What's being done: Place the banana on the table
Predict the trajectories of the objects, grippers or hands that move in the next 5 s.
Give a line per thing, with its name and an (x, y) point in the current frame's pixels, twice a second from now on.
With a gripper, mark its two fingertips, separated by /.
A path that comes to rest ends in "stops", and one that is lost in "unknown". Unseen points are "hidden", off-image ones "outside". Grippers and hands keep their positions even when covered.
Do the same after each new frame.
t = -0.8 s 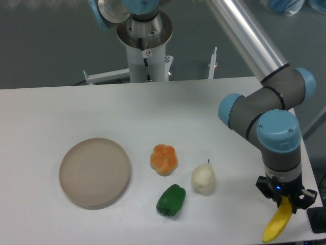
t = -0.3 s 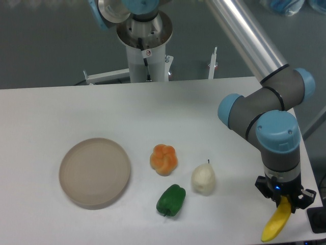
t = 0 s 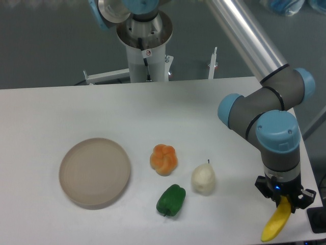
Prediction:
yellow banana: (282, 212) (281, 203) (267, 171) (256, 144) (241, 131) (228, 127) (225, 128) stops
gripper: (294, 210)/(282, 205) (294, 204)/(281, 200) (280, 168)/(268, 164) (265, 142)/(256, 136) (254, 134)/(247, 127) (229, 129)/(224, 122) (230, 130)/(224, 123) (230, 132)/(224, 125) stops

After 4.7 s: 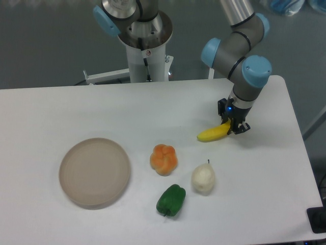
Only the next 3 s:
gripper: (229, 132)/(223, 125) (229, 133)/(223, 126) (235, 135)/(223, 121) (242, 137)/(225, 119) (255, 150)/(234, 132) (266, 159)/(242, 142) (267, 170)/(241, 154)

